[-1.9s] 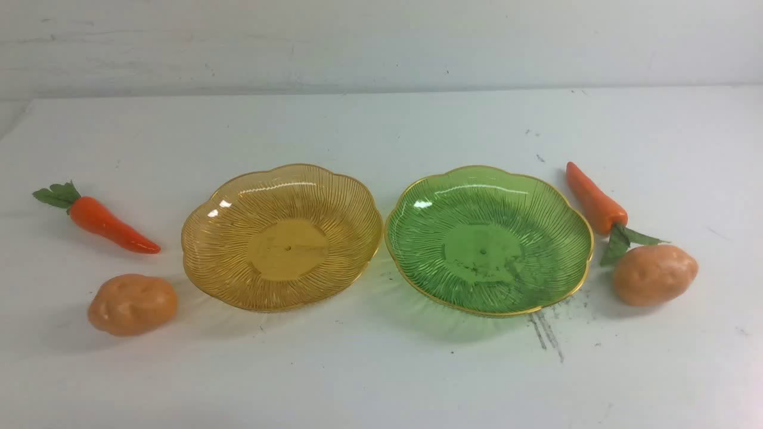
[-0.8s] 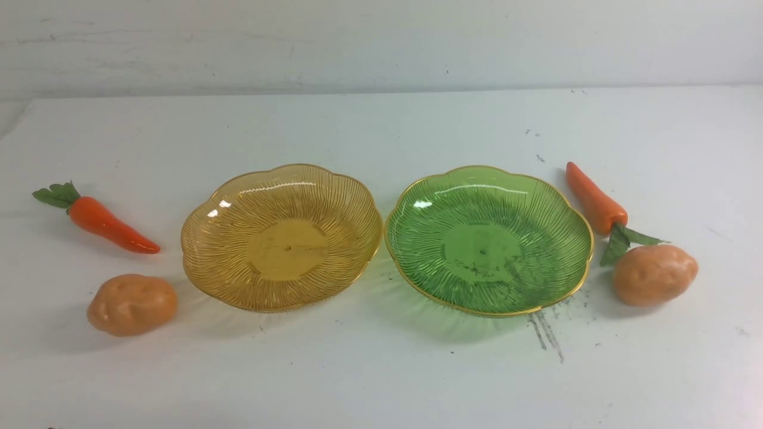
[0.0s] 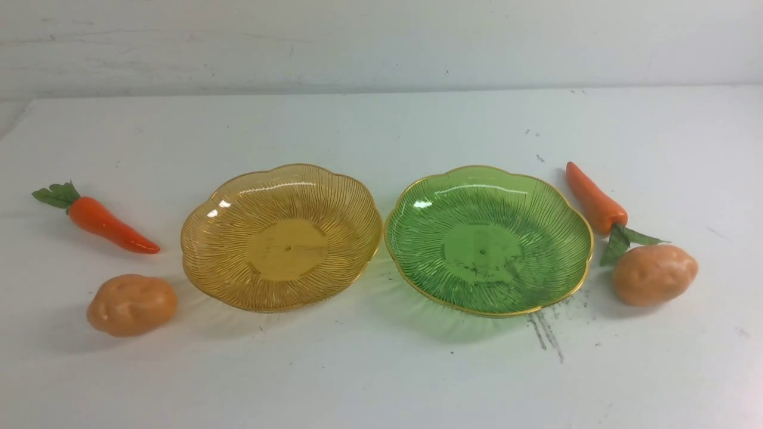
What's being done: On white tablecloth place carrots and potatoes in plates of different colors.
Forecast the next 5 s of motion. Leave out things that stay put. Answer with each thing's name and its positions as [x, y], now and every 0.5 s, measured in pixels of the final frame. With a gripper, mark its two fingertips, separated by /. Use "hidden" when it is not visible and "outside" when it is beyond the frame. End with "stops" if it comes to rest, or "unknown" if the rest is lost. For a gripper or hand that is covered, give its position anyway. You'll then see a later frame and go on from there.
orange carrot with small leaves: [100, 220] [100, 220] hidden [141, 197] [175, 180] [222, 174] [205, 170] [183, 146] [161, 121] [215, 162] [277, 233]
robot's left gripper: outside outside [181, 234]/[181, 234] [97, 189]/[97, 189] [106, 170]/[144, 163] [158, 180]/[204, 171] [184, 156]/[229, 150] [196, 179]/[235, 175] [177, 152]/[201, 153] [196, 198]/[221, 200] [257, 226]/[289, 237]
robot's right gripper: outside outside [747, 237]/[747, 237] outside [762, 272]/[762, 272] [762, 275]/[762, 275] [762, 275]/[762, 275] [762, 277]/[762, 277] [762, 277]/[762, 277] [762, 277]/[762, 277] [746, 184]/[748, 184]

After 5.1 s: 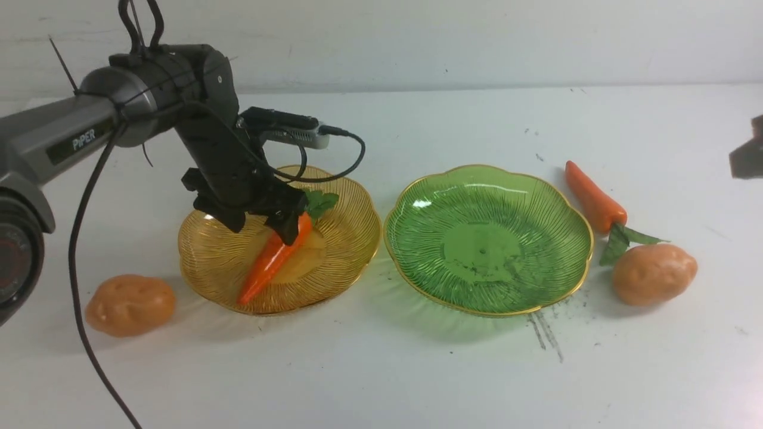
orange carrot with small leaves: [284, 245] [285, 243] [287, 243] [286, 243] [286, 243] [278, 240] [265, 234] [254, 230] stops
orange carrot with large leaves: [606, 213] [606, 213] [606, 213] [583, 113] [426, 146] [314, 212] [291, 243] [272, 267] stops
brown potato: [655, 274] [655, 274] [655, 274] [655, 274] [655, 274] [655, 274] [655, 274] [655, 274] [653, 273] [646, 268] [618, 203]
robot's left gripper: [248, 229]/[293, 241] [234, 166]/[236, 166] [169, 54]/[169, 54] [140, 23]/[140, 23] [134, 17]/[134, 17] outside outside outside [153, 57]/[153, 57] [159, 85]/[159, 85] [159, 85]/[159, 85]
robot's right gripper: [737, 165]/[744, 165] [617, 178]/[663, 173] [585, 200]/[624, 195] [602, 147]/[628, 145] [364, 144]/[388, 142] [284, 201]/[331, 193] [572, 52]/[580, 50] [689, 221]/[714, 224] [637, 247]/[701, 272] [624, 244]/[679, 269] [639, 203]/[689, 219]

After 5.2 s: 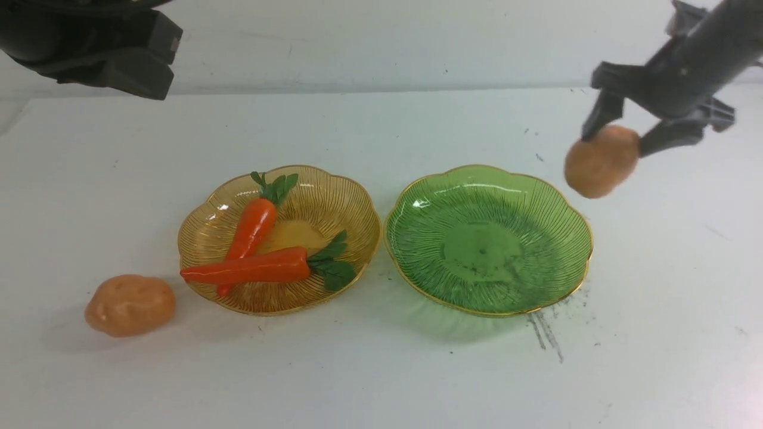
brown potato: [602, 161] [573, 187] [544, 213] [521, 234] stops
brown potato: [132, 305] [132, 305] [132, 305] [132, 305] [132, 303] [132, 293] [132, 293] [132, 293] [132, 293] [131, 295] [122, 290]
robot's left gripper: [159, 85]/[159, 85] [129, 88]/[129, 88] [30, 169]/[30, 169] [85, 245]/[93, 245] [77, 293]/[142, 298] [86, 296]/[149, 301] [111, 234]/[112, 235] [139, 237]/[139, 237] [127, 224]/[142, 252] [125, 245]/[146, 285] [127, 284]/[142, 315]
robot's right gripper: [589, 139]/[635, 155] [499, 208]/[546, 213] [516, 146]/[569, 148] [677, 170]/[677, 169] [672, 225]/[672, 225] [666, 223]/[666, 223] [666, 223]/[666, 223] [664, 218]/[664, 218] [663, 216]/[664, 216] [663, 213]/[663, 213] [662, 209]/[662, 209]

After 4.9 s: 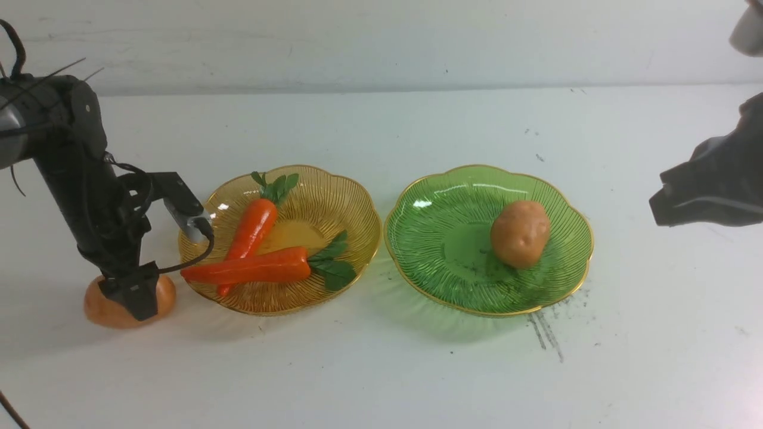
brown potato: [129, 298] [151, 274] [272, 263] [393, 253] [448, 247] stops
robot's left gripper: [129, 279]/[146, 314] [100, 194]/[145, 212] [405, 153]/[447, 174] [451, 219]/[501, 241] [435, 126]/[440, 128] outside outside outside outside outside outside
robot's right gripper: [662, 210]/[662, 210] [662, 209]/[662, 209] [662, 209]/[662, 209] [662, 209]/[662, 209] [680, 204]/[681, 204] outside outside outside outside outside outside

